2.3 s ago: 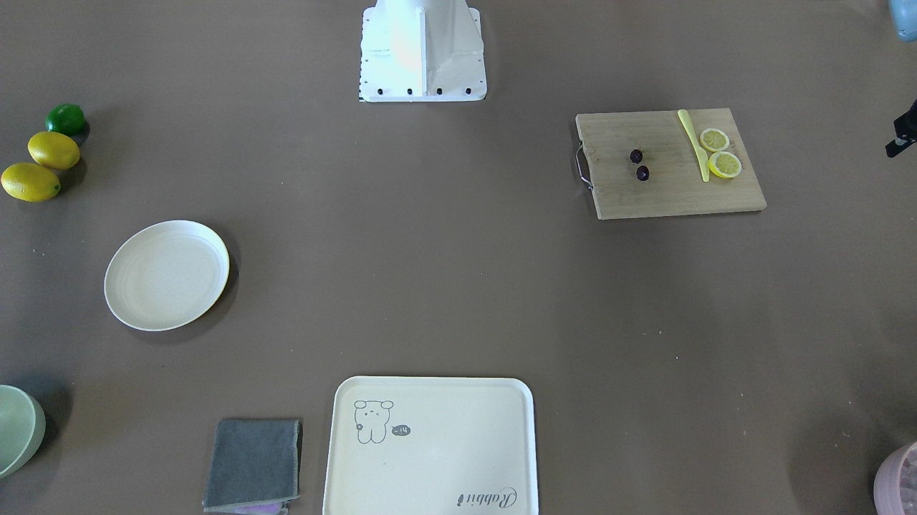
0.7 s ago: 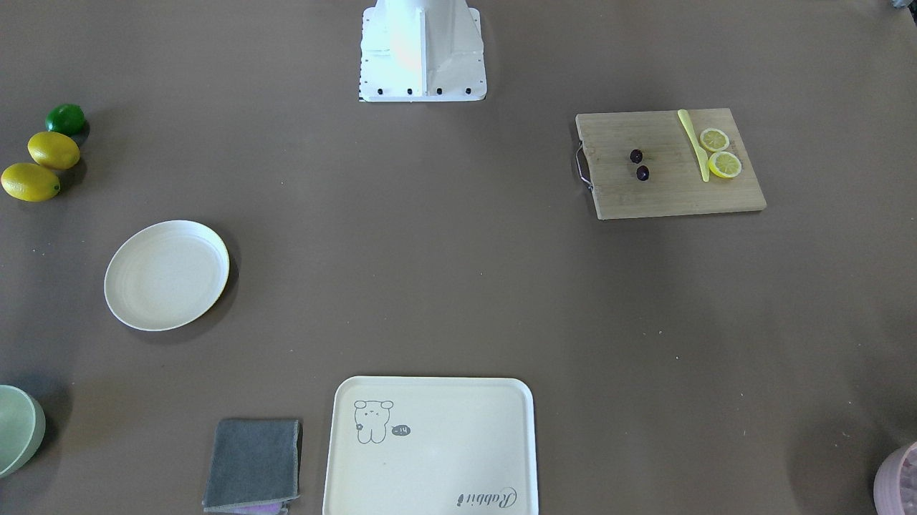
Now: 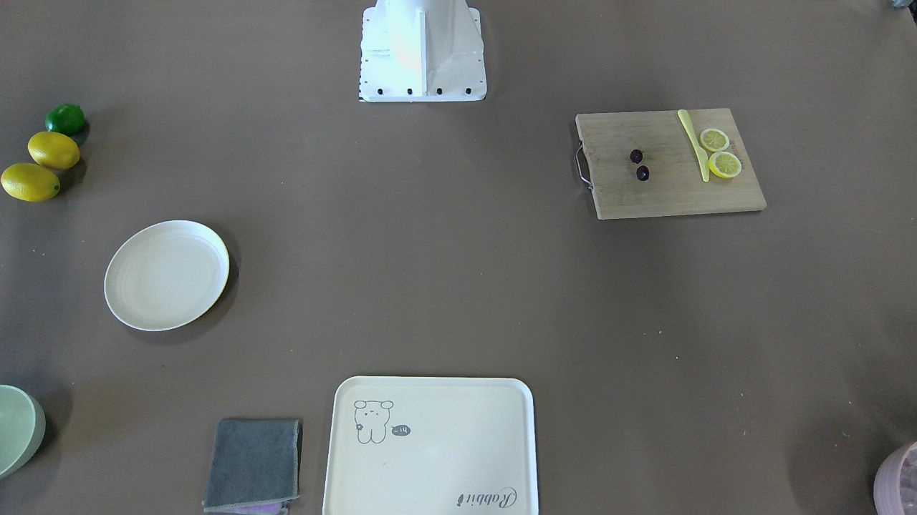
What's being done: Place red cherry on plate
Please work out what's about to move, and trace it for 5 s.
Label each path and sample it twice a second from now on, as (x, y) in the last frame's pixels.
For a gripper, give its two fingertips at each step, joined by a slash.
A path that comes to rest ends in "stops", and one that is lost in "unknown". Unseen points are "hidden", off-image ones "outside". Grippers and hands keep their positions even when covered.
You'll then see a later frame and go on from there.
round white plate: (166, 275) (166, 275) (166, 275) (166, 275) (166, 275) (170, 276) (176, 279) (202, 274) (289, 250) (372, 226) (396, 212)
robot's left gripper: outside outside outside (887, 157)/(841, 148) (841, 146)/(798, 138) (810, 138)/(769, 131) (794, 135)/(754, 128) (769, 133)/(729, 129) (712, 138)/(671, 140) (688, 154)/(647, 158) (667, 169)/(629, 172)
robot's right gripper: outside outside outside outside (36, 227)/outside (110, 268)/(70, 282) (125, 285)/(103, 292) (134, 289)/(132, 289) (212, 275)/(210, 275) (318, 228)/(316, 228) (364, 207)/(362, 207)

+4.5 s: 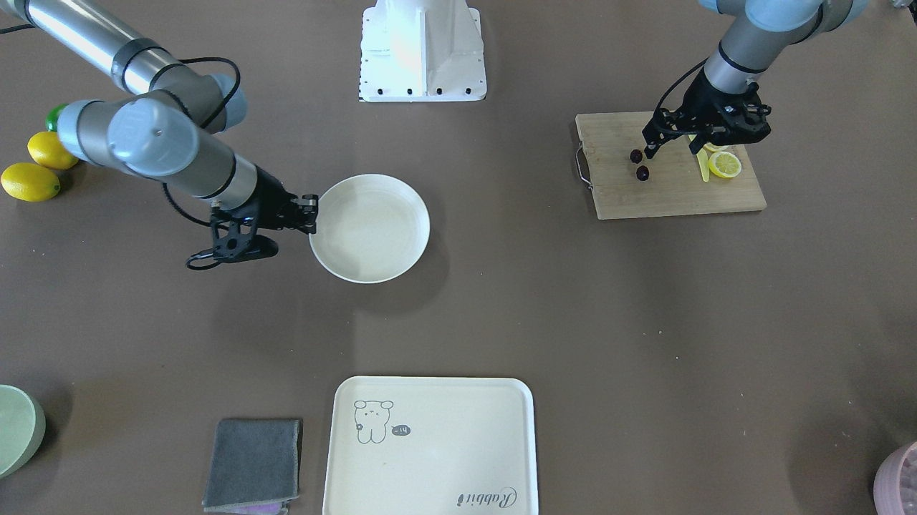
round white plate: (370, 227) (394, 213) (418, 198) (428, 195) (426, 201) stops
pair of dark red cherries: (640, 164) (640, 164) (640, 164) (640, 164) (640, 164) (595, 159) (528, 151) (491, 166) (462, 188) (436, 209) (436, 209)
robot's left gripper: (690, 153)/(649, 157) (667, 169)/(630, 172) (658, 173)/(628, 175) (651, 176)/(626, 178) (643, 177)/(633, 177) (624, 162)/(619, 162) (534, 158)/(529, 159) (462, 183)/(457, 184) (441, 206)/(437, 206) (465, 208)/(432, 213) (604, 200)/(553, 201)
robot's right gripper: (311, 230)/(309, 231) (362, 208)/(360, 209) (376, 198)/(374, 198) (377, 195)/(376, 195) (383, 194)/(366, 198) (341, 205)/(296, 214) (237, 231)/(189, 241) (163, 243)/(113, 255) (156, 247)/(106, 259) (157, 249)/(107, 260) (128, 258)/(75, 268)

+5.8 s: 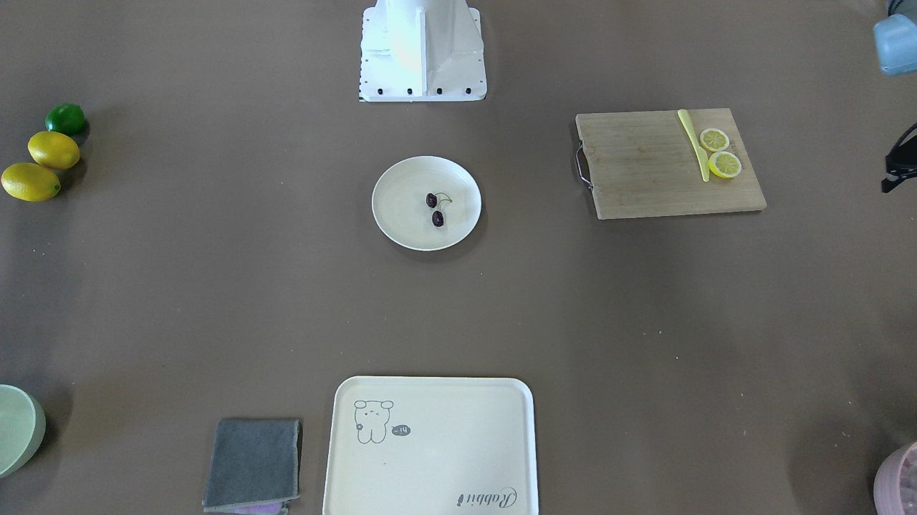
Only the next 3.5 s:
robot's left gripper: outside/(883, 190) outside outside outside/(916, 173) stops

